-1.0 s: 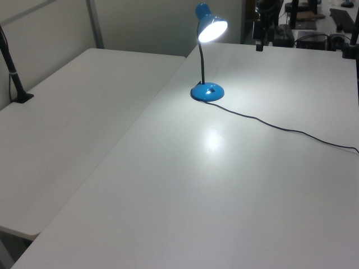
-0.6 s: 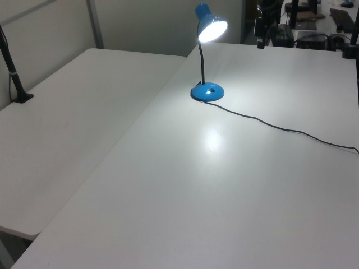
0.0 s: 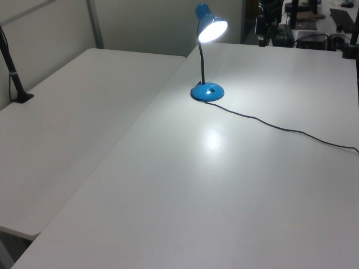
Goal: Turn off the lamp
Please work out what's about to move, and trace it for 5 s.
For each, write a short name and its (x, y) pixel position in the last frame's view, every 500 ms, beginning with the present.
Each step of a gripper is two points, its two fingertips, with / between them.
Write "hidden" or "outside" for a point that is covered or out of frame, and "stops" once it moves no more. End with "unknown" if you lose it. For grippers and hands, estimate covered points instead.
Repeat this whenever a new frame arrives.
gripper: (272, 38)/(262, 46) (270, 43)/(267, 45) (269, 51)/(268, 52) (249, 66)/(248, 67) (228, 76)/(228, 76) (217, 79)/(217, 79) (211, 84)/(211, 84) (212, 89)/(212, 89) (212, 90)/(212, 90) (212, 90)/(212, 90) (221, 85)/(221, 85)

